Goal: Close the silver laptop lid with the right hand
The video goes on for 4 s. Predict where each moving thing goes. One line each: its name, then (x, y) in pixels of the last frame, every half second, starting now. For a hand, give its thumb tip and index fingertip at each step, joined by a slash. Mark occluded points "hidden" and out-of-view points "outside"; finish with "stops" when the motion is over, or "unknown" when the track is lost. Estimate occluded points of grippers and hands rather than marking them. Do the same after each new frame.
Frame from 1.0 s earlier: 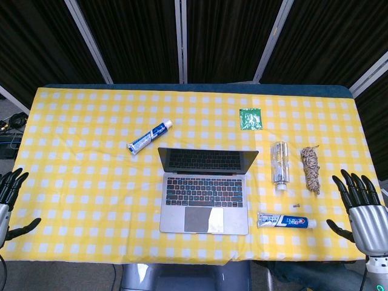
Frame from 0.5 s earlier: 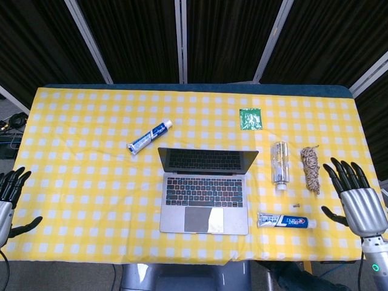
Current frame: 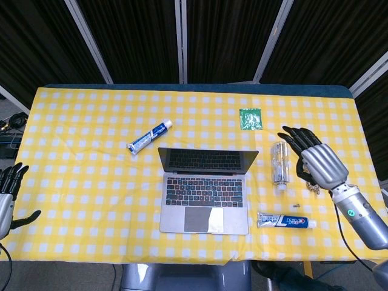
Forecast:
silver laptop: (206, 191) (206, 191) (205, 192) (204, 199) (204, 203) stops
right hand: (300, 160)/(278, 134) (256, 152)/(233, 133) (240, 171)/(218, 142) (230, 185)/(206, 160) (227, 209)/(199, 192) (227, 224)/(201, 218) (233, 227)/(211, 223) (237, 222)/(214, 216) (246, 203)/(217, 186)

